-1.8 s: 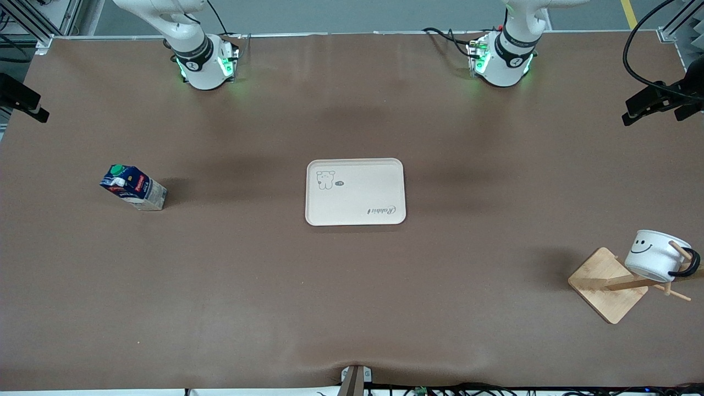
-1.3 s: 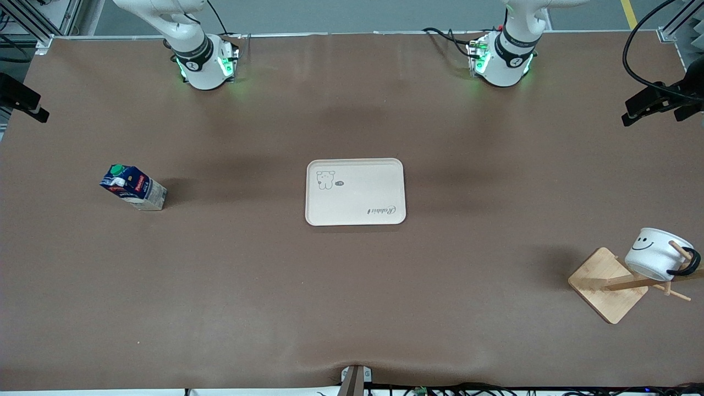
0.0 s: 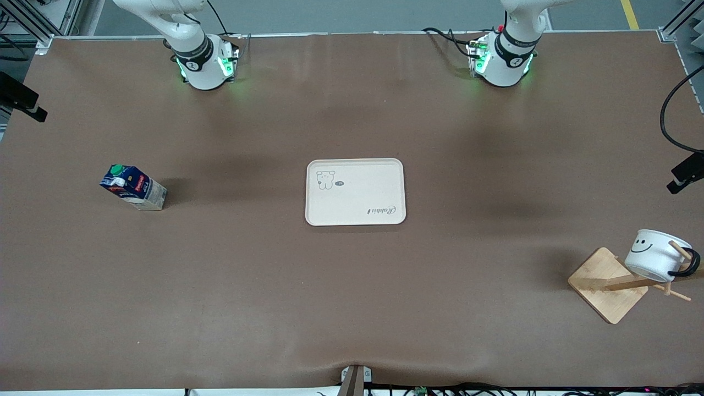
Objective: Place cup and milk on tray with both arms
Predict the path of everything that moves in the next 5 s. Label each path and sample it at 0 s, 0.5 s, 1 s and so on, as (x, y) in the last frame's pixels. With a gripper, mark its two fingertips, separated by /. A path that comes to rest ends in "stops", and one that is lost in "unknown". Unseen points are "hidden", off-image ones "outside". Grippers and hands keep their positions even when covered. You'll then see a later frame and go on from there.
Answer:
white smiley mug: (659, 255) (659, 255) (659, 255) (659, 255) (659, 257) (657, 259) (641, 248) (625, 237) (593, 229) (550, 223) (507, 217)
robot's left gripper: (672, 191)/outside (654, 224)/(693, 225) (640, 233)/(676, 236) (639, 238)/(665, 240) (639, 241)/(648, 242) (634, 243)/(638, 243) (628, 234)/(632, 235) (615, 216)/(618, 217) (581, 212)/(584, 213) (543, 208)/(546, 207) (496, 199)/(499, 199)
robot's right gripper: outside/(43, 118) outside/(44, 118) outside/(44, 118) outside/(45, 118) outside/(45, 119) outside/(45, 119) outside/(45, 119) outside/(48, 121) (8, 124)/(55, 126) stops

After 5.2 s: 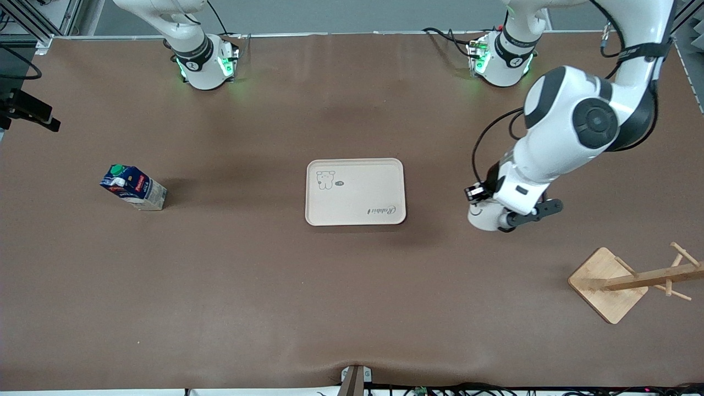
white smiley mug: (488, 215) (453, 199) (417, 184) (382, 168) (381, 171) (383, 176) stops
blue milk carton: (134, 187) (134, 187) (134, 187) (134, 187) (134, 187) (134, 187) (134, 187) (134, 187) (134, 187) (129, 182) (157, 169)
robot's left gripper: (473, 200)/(476, 199) (420, 193)/(423, 192) (391, 179)/(393, 177) (366, 173)/(369, 171) (364, 179)/(366, 177) (368, 182)/(370, 180) (364, 188)/(376, 177) (397, 216)/(420, 194) (444, 240)/(471, 220) (490, 244)/(522, 228) (541, 223)/(579, 211)
robot's right gripper: (11, 125)/(57, 127) (16, 129)/(61, 132) (21, 144)/(65, 146) (35, 156)/(78, 157) (72, 165)/(110, 169) (71, 164)/(108, 170) (73, 168)/(109, 175) (95, 177)/(128, 183) (98, 173)/(130, 178) (105, 174)/(127, 177) (129, 160)/(148, 161)

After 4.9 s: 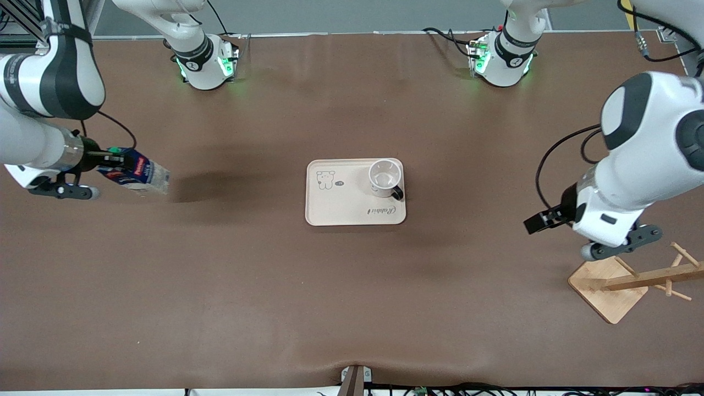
blue milk carton: (134, 172) (215, 163) (270, 161) (292, 167) (314, 174) (327, 177) stops
robot's left gripper: (530, 229)/(566, 216) (566, 207)/(608, 197) (603, 181)/(650, 172) (615, 163)/(664, 154) (639, 136)/(690, 128) (652, 133)/(703, 125) (658, 133)/outside (651, 126)/(701, 118) (633, 128)/(680, 119) (611, 128)/(657, 120) (591, 126)/(637, 120)
robot's right gripper: (109, 162)/(131, 164) (187, 152)/(206, 155) (268, 158)/(286, 160) (304, 168)/(322, 171) (304, 169)/(322, 172) (303, 166)/(330, 171) (302, 167)/(333, 172) (290, 161)/(324, 167) (241, 157)/(277, 168) (168, 150)/(209, 163) (76, 160)/(118, 166)

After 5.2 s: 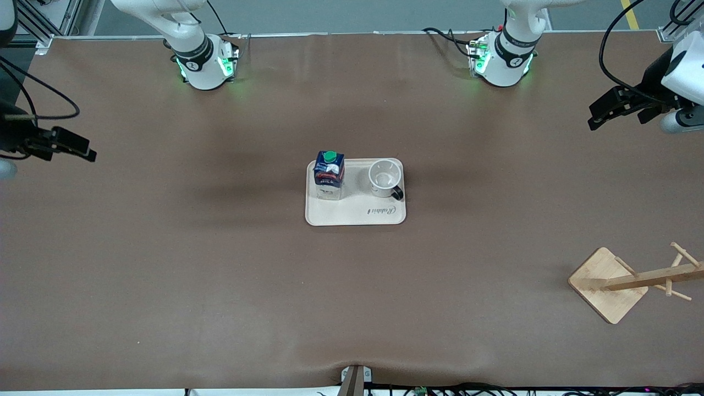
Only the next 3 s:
robot's right gripper: (53, 156)/(93, 157) (22, 137)/(63, 138) (19, 122)/(63, 122) (23, 121)/(66, 121) (36, 117)/(78, 124) stops

